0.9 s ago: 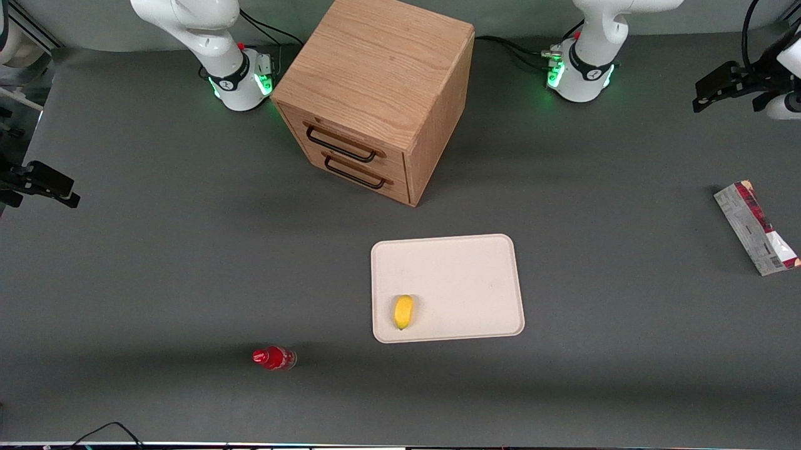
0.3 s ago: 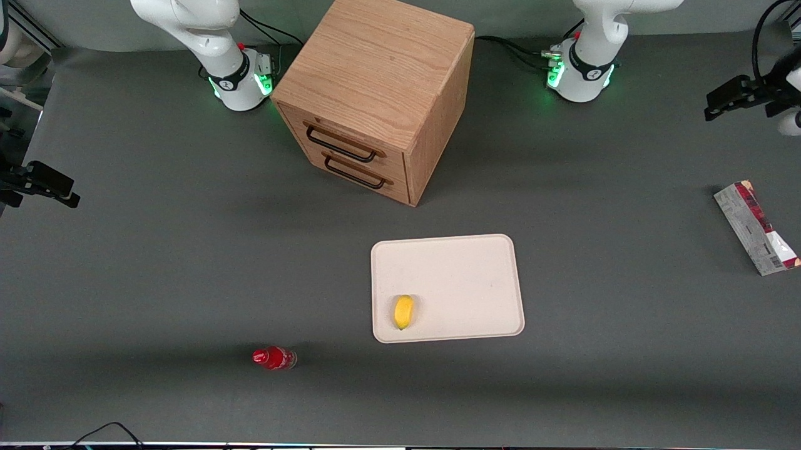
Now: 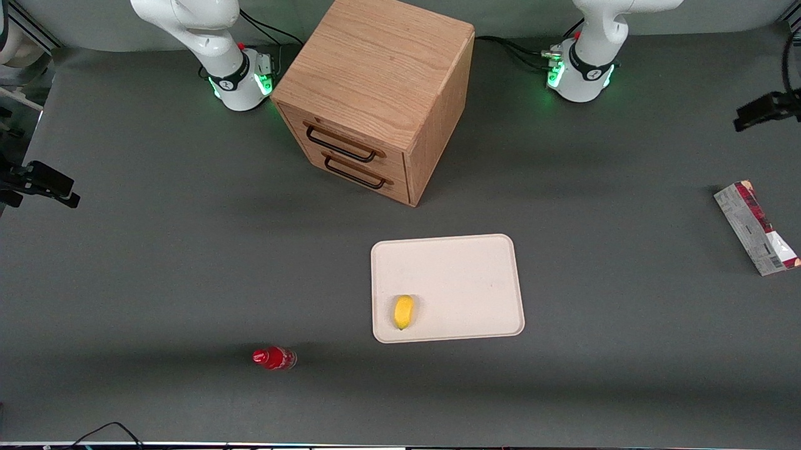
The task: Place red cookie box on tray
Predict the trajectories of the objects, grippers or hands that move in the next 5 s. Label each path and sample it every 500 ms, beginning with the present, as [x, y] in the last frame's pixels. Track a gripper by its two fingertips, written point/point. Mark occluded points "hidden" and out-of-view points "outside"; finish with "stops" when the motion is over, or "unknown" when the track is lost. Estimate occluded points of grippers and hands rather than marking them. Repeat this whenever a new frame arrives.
red and white cookie box: [757, 228] [757, 228] [757, 228] [758, 228] [762, 227] [781, 222] [800, 216] [696, 219] [615, 231] [564, 254] [513, 277]
gripper: [739, 127]/[796, 117] outside [772, 247]/outside [757, 245]/[795, 241] [761, 241]/[772, 240] [783, 243]/[787, 242] outside [710, 228]/[714, 227] [579, 260]/[583, 260] [524, 291]/[527, 290] [505, 291]/[509, 290]

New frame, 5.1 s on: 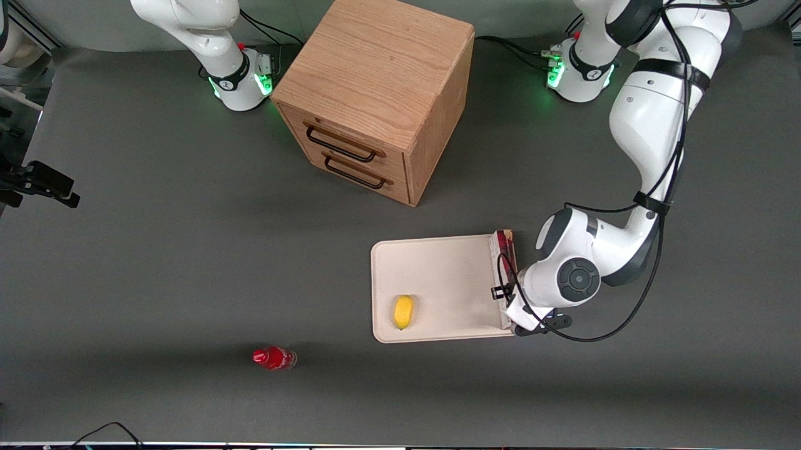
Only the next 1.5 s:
gripper: [504, 291]/[510, 290] [515, 290]/[549, 281] [602, 256]/[648, 246] [707, 171]/[765, 172]

